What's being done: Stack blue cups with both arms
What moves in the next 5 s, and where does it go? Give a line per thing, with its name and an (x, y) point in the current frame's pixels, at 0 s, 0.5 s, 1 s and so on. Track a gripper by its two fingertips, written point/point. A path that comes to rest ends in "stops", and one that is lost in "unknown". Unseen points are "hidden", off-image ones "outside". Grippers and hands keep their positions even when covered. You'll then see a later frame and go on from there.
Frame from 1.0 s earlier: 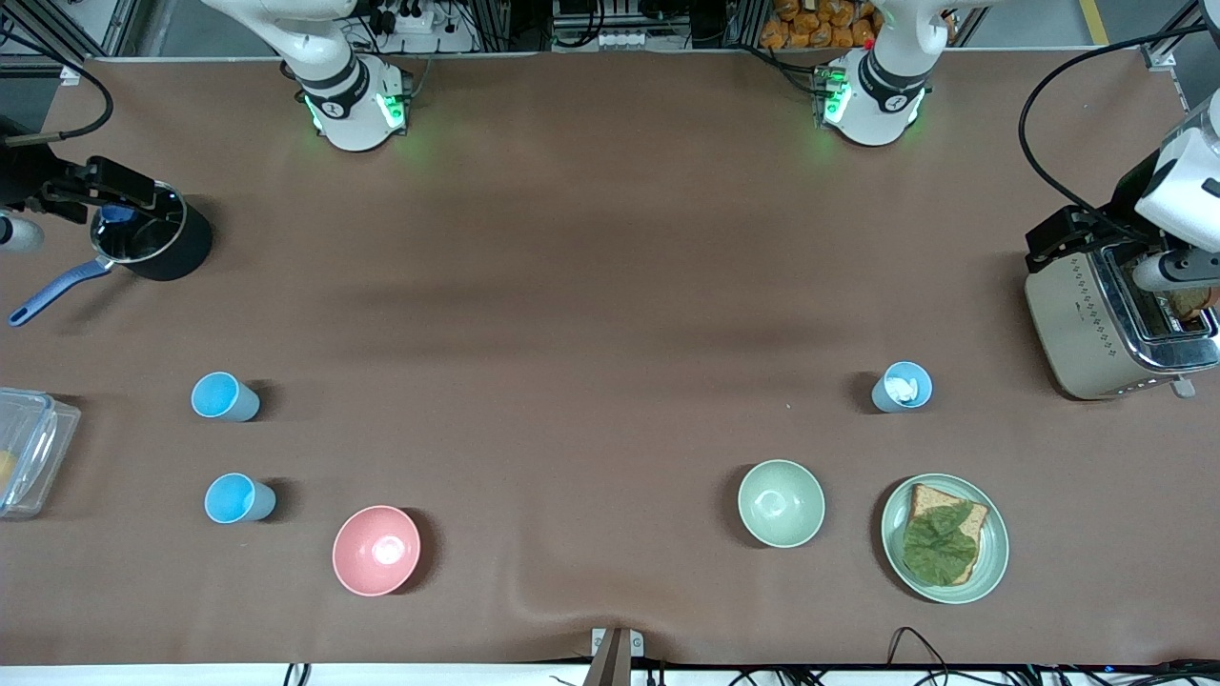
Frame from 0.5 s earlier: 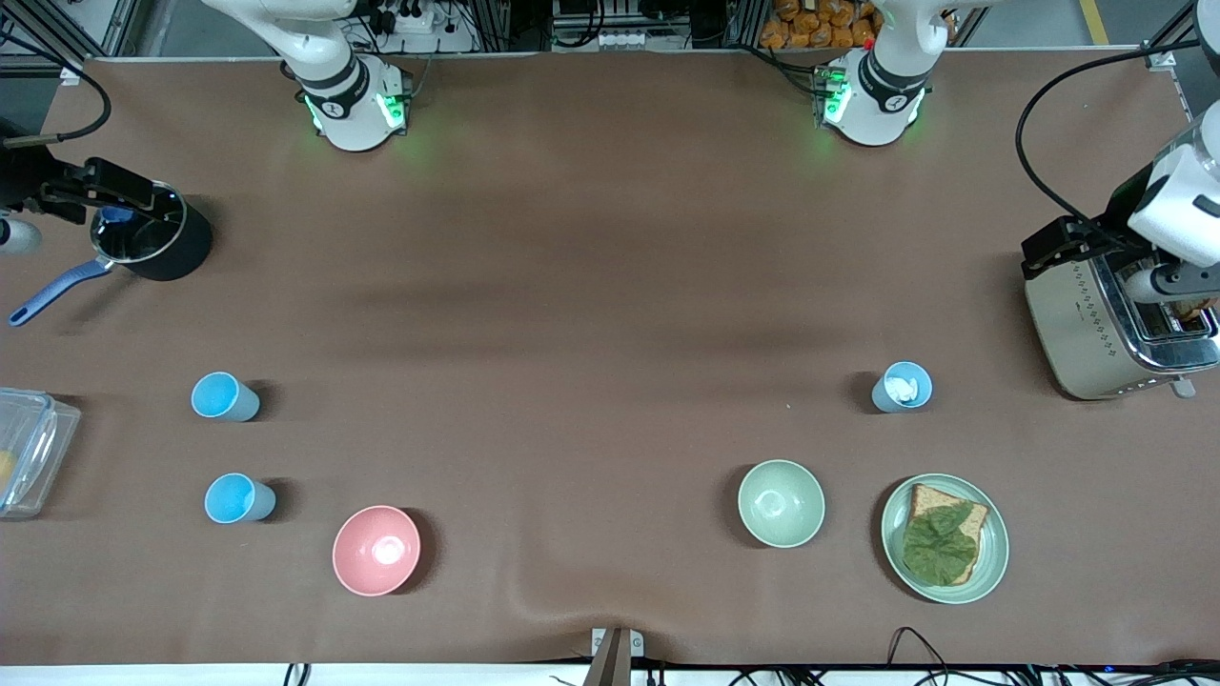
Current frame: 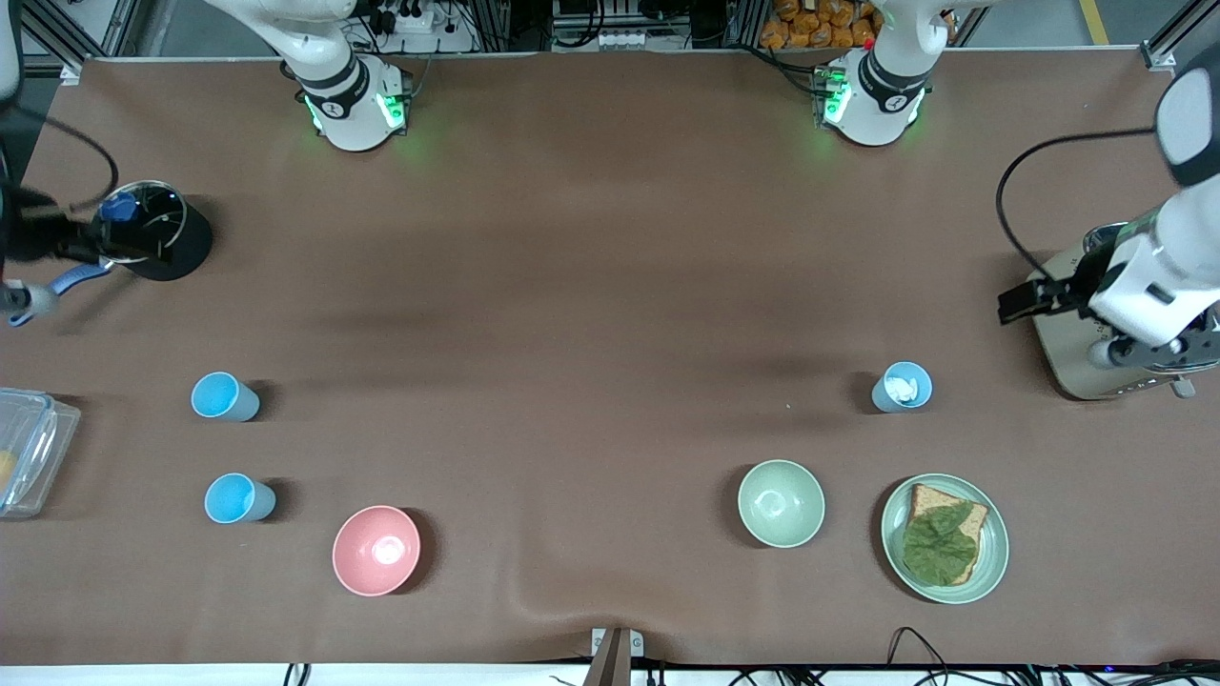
blue cup: (225, 396) (225, 396) (225, 396) (225, 396) (225, 395) (228, 372) (290, 334) (361, 306) (407, 302) (459, 305) (542, 305)
blue cup with white contents: (902, 387) (902, 387) (902, 387) (902, 387) (898, 387) (859, 391) (741, 364) (643, 339) (616, 336) stops
robot's left gripper: (1004, 319)/(1076, 312) (962, 355)/(1024, 349) (922, 381)/(978, 377) (900, 390)/(951, 386) (903, 389)/(926, 387) (885, 393)/(887, 393) (758, 368)/(760, 368) (652, 332)/(654, 332) (626, 336)/(635, 333) (660, 370)/(707, 347) (843, 380)/(905, 360)
robot's right gripper: (101, 257)/(168, 256) (130, 352)/(183, 356) (136, 378)/(189, 383) (165, 390)/(213, 396) (194, 391)/(209, 393) (196, 372)/(198, 372) (262, 331)/(264, 331) (337, 297)/(338, 297) (386, 302)/(387, 302) (429, 301)/(431, 302) (520, 289)/(522, 289)

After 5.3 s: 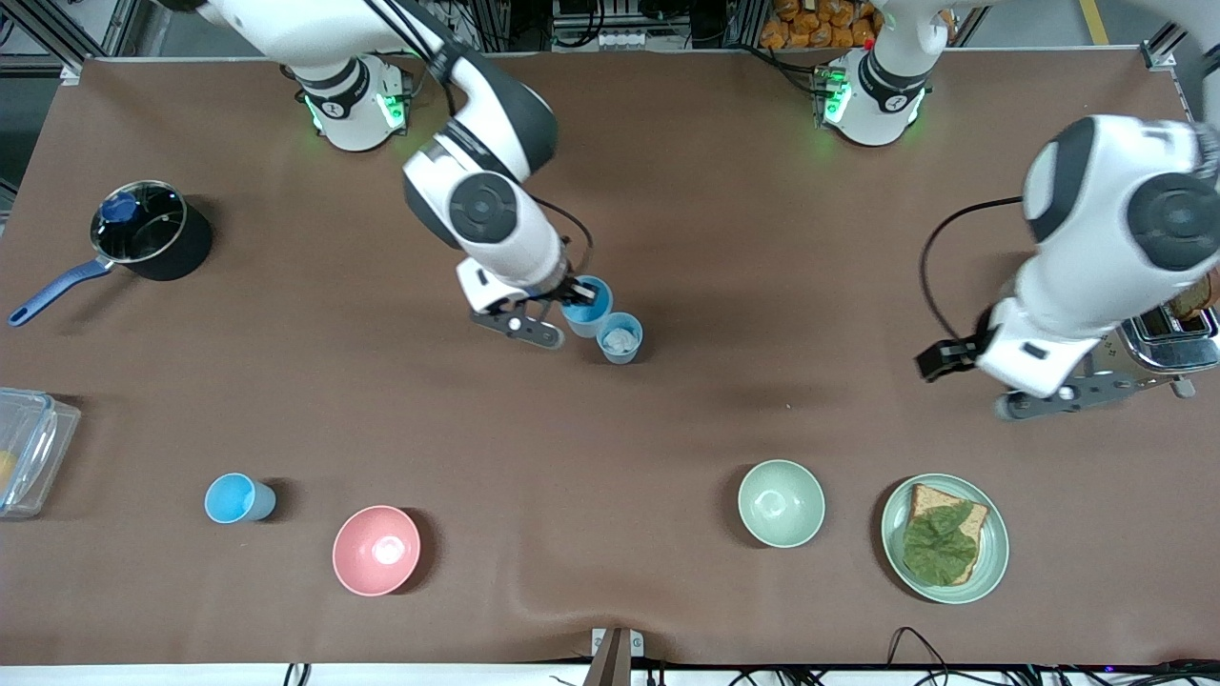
blue cup: (587, 305) (615, 317) (621, 318) stops
robot's left gripper: (927, 376)/(994, 361) (977, 371)/(1047, 359) (985, 370)/(1054, 358) (1004, 356)/(1078, 342) (1031, 342)/(1107, 334) (1050, 325)/(1128, 316) (1072, 311)/(1149, 301) (1068, 304)/(1146, 295) (1065, 296)/(1143, 287) stops
robot's right gripper: (562, 299)/(564, 299) (597, 311)/(599, 311) (601, 305)/(603, 306) (581, 316)/(605, 326) (445, 328)/(504, 339) (296, 310)/(361, 306) (150, 264)/(220, 259) (81, 240)/(153, 238) (70, 244)/(144, 242) stops

